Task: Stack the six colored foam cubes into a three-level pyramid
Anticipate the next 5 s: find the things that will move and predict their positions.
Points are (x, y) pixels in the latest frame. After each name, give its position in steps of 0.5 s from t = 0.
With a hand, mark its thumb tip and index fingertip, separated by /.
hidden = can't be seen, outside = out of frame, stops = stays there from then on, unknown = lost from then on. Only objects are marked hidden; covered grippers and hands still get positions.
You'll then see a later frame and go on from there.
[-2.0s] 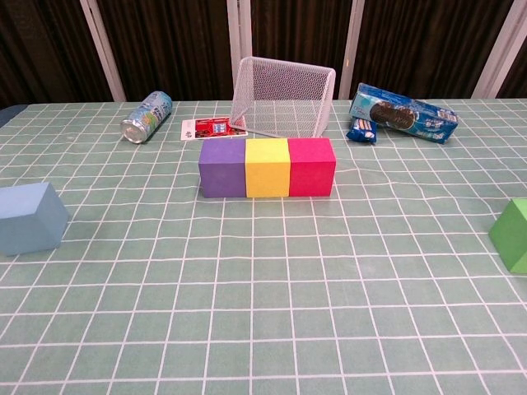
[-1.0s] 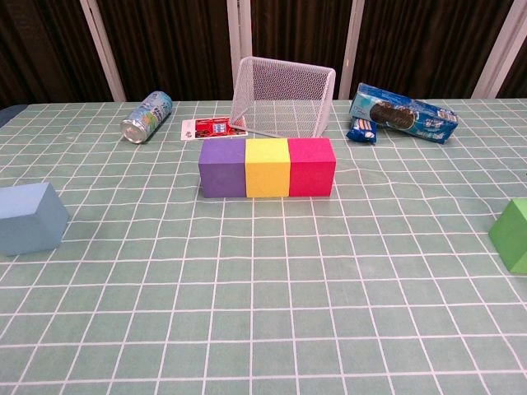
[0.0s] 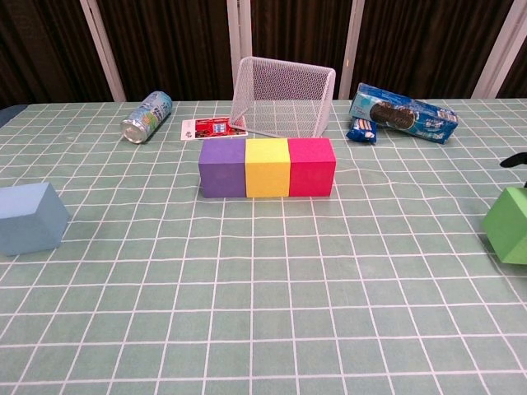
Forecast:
green foam cube: (520, 225) (480, 137) (382, 101) (318, 105) (294, 111) (295, 121) (293, 125) (291, 126) (292, 126) (294, 128) (295, 130)
right robot hand: (525, 240)/(502, 165) (492, 150)/(452, 71) (389, 111)/(349, 41) (316, 112)/(292, 47) (288, 116)/(276, 59) (288, 125)/(279, 72) (287, 129)/(279, 77) (285, 130)/(275, 78) (286, 131)/(274, 78) (288, 133)/(276, 80) (289, 135)/(277, 82)

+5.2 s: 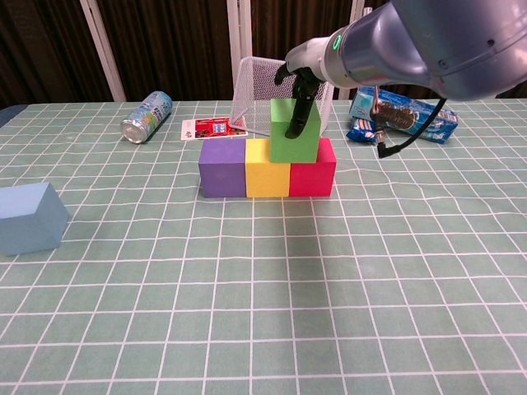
left robot hand: outside outside outside outside outside outside outside outside (0, 219)/(16, 144) (2, 227)/(20, 153) (13, 225)/(30, 159)
right robot hand: (289, 136)/(278, 83) (286, 133)/(273, 81) (287, 137)/(273, 83) (285, 136)/(270, 84) (291, 131)/(273, 75) (364, 109)/(346, 41) outside outside outside outside outside

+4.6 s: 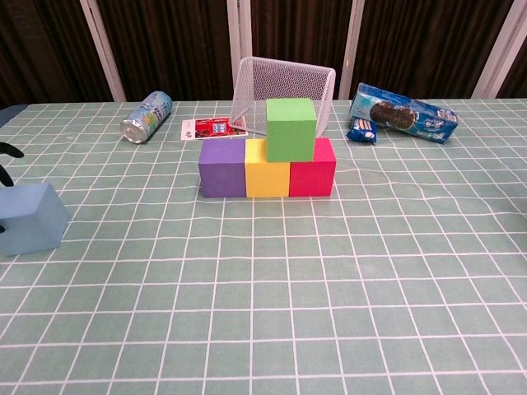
light blue foam cube: (27, 219) (31, 212) (52, 171) (112, 96) (179, 103) (204, 122) (220, 124) (231, 126) (235, 130) (238, 129) (243, 129)
left robot hand: (2, 230)/(21, 155) (16, 220)/(33, 153) (38, 178)/(54, 108) (99, 102)/(117, 31) (172, 106)/(186, 44) (199, 124)/(213, 66) (214, 126)/(227, 66) (226, 128)/(237, 73) (231, 132)/(242, 78) (234, 131)/(245, 77) (238, 131)/(249, 77)

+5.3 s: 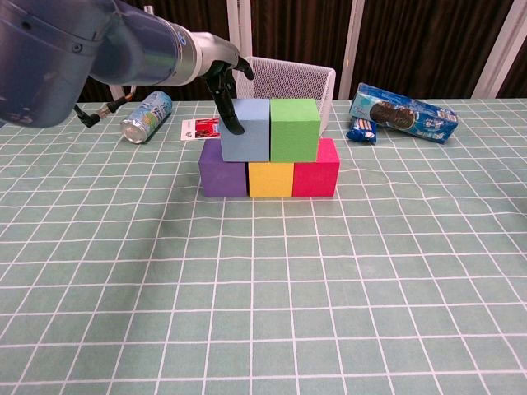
left robot hand: (240, 132)/(251, 78) (244, 134)/(254, 80) (244, 134)/(254, 81) (244, 136)/(254, 81) (237, 139)/(250, 82) (221, 135)/(236, 71) (166, 122)/(180, 42) (56, 129)/(69, 30) (3, 152)/(13, 48) outside (55, 184)/(72, 121)

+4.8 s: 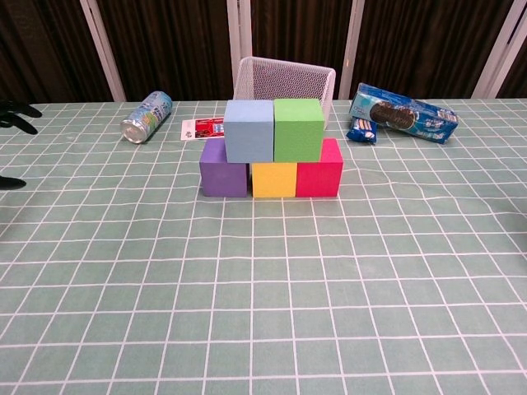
left robot hand: (23, 184)/(40, 115) (103, 184)/(119, 129) (138, 200)/(155, 147) (164, 211)/(180, 158) (179, 216)/(195, 164) (188, 219)/(204, 167) (194, 221)/(208, 167) (192, 221)/(207, 168) (175, 209)/(193, 154) (142, 188)/(163, 118) (47, 119)/(56, 13)

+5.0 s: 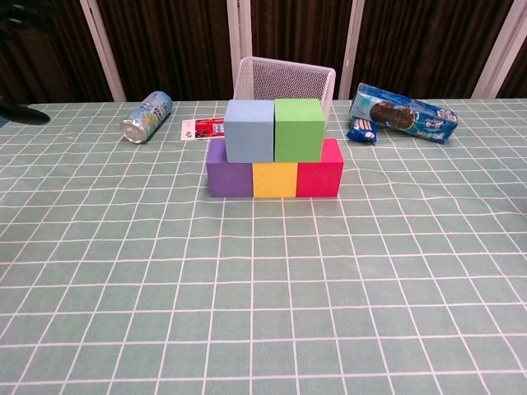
pink foam cube: hidden hidden hidden hidden hidden hidden (498, 56) (388, 29) (327, 60) (293, 70) (274, 70)
right robot hand: outside outside outside outside outside outside outside (403, 25)/(353, 0) (339, 61)/(292, 3) (301, 70)/(261, 15) (282, 70)/(248, 17)

